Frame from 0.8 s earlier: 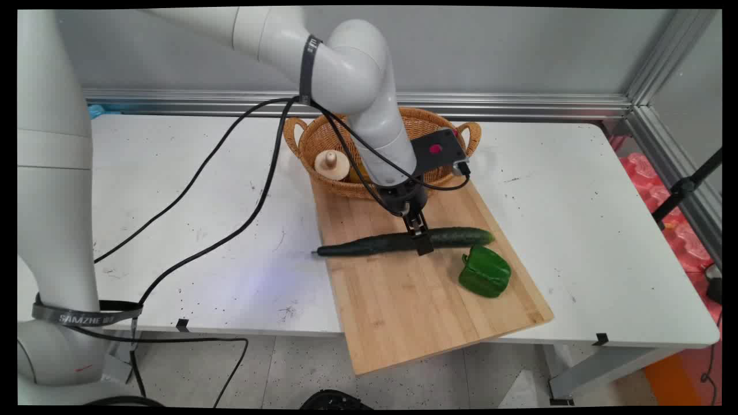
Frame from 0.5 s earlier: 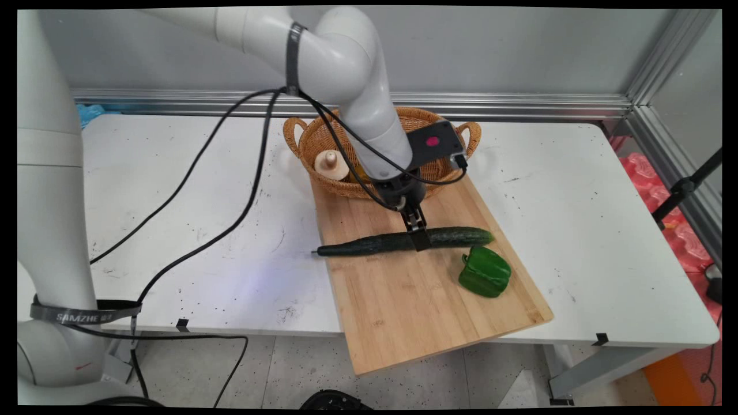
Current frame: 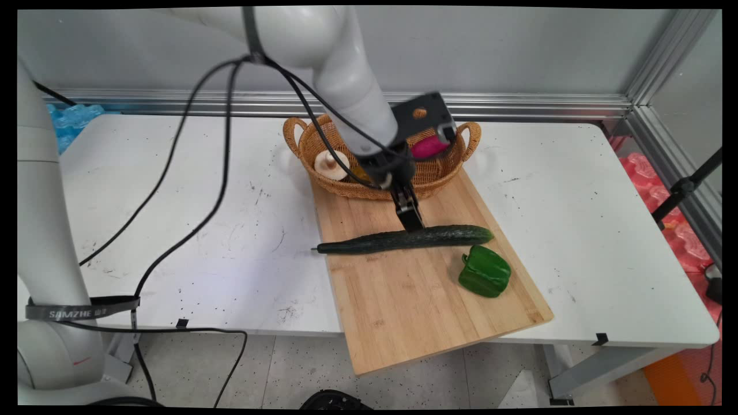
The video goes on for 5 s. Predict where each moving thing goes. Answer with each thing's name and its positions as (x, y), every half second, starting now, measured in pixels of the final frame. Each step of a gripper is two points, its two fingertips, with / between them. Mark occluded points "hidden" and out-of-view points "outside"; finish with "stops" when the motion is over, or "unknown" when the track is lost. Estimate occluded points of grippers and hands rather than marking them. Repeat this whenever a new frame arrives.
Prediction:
yellow-brown potato: (371, 174) (371, 174) (371, 174) (371, 174) (371, 174) (371, 174) (371, 174) (372, 173) (377, 161) (385, 137) (389, 132)
black two-finger gripper: (416, 232)/(411, 211) (390, 204)/(387, 182) (352, 175)/(352, 149) (320, 142)/(319, 105) (339, 147)/(340, 112) (357, 152)/(361, 119) (367, 171)/(374, 141) (373, 180)/(379, 154) (381, 172)/(385, 149) (389, 147)/(392, 124) (394, 143)/(397, 117)

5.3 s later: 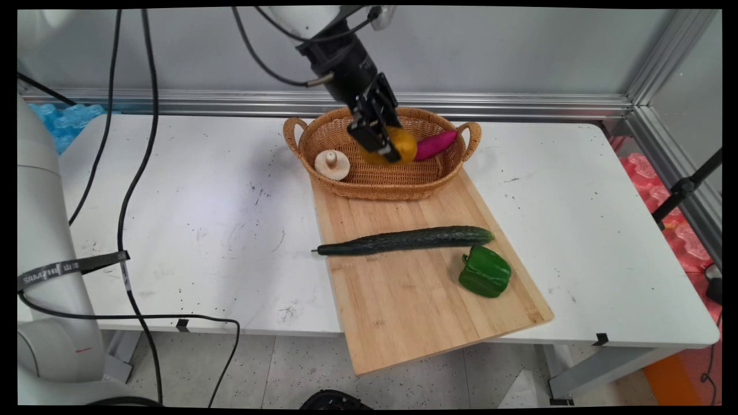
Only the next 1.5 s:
yellow-brown potato: (390, 146) (381, 192) (381, 239) (383, 280)
black two-finger gripper: (393, 159)/(398, 130) (382, 208)/(391, 177) (379, 256)/(394, 226) (382, 298)/(397, 268)

